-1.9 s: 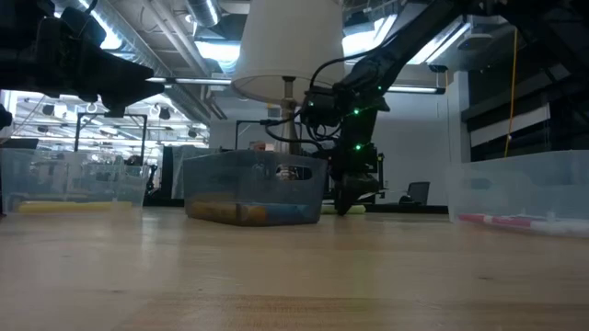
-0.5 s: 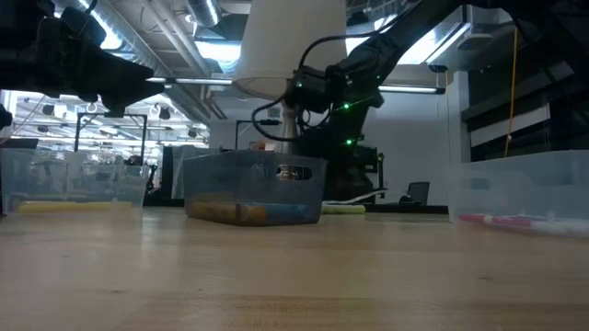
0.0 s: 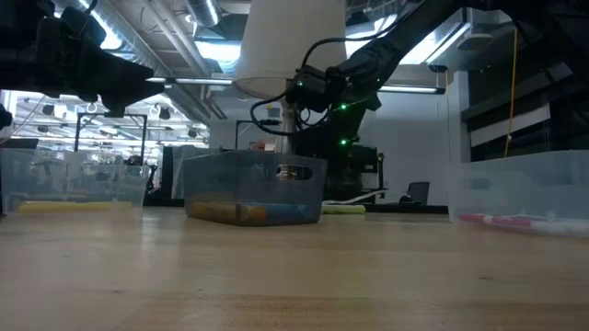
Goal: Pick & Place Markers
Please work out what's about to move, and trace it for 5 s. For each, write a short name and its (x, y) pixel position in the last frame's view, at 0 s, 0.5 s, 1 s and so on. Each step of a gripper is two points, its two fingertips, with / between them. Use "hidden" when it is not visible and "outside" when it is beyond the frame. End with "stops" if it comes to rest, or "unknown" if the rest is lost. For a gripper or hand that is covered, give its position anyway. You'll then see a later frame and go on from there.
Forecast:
robot's right gripper: (319, 188)/(316, 179) (318, 187)/(318, 187) (339, 193)/(339, 192) (358, 206)/(358, 206) (365, 185)/(365, 185) (357, 189)/(357, 184) (356, 204)/(356, 196) (349, 199)/(350, 191) (353, 199)/(354, 194) (353, 223)/(354, 218) (351, 211)/(351, 210)

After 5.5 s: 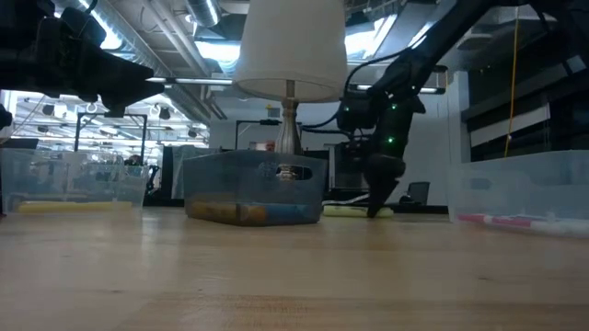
yellow highlighter marker: (358, 211) (369, 214) (364, 179) (359, 143) (346, 103) (299, 45) (277, 84) (254, 122) (245, 141) (234, 203) (234, 207)
robot's right gripper: (372, 223)/(371, 222) (389, 230)/(387, 230) (393, 231)/(392, 230) (395, 175)/(396, 175) (356, 110)/(359, 113) (305, 53)/(307, 58) (271, 75)/(276, 79) (257, 121)/(262, 124) (251, 142)/(257, 144) (253, 145)/(263, 147) (254, 131)/(264, 132)

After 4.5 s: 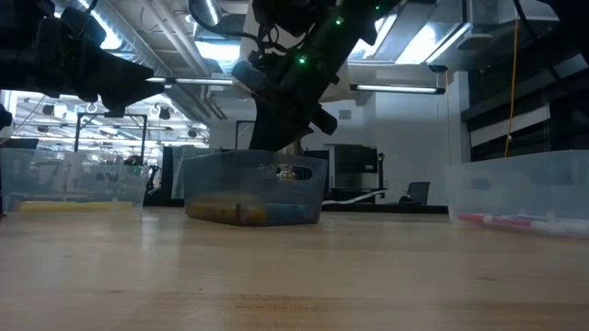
robot's right gripper: (253, 145)/(263, 147) (254, 131)/(264, 132) (249, 89)/(257, 94) (323, 65)/(323, 75) (436, 45)/(421, 59) (469, 42)/(453, 52) (487, 49)/(472, 57) (478, 69)/(467, 73) (467, 76)/(460, 79) stops

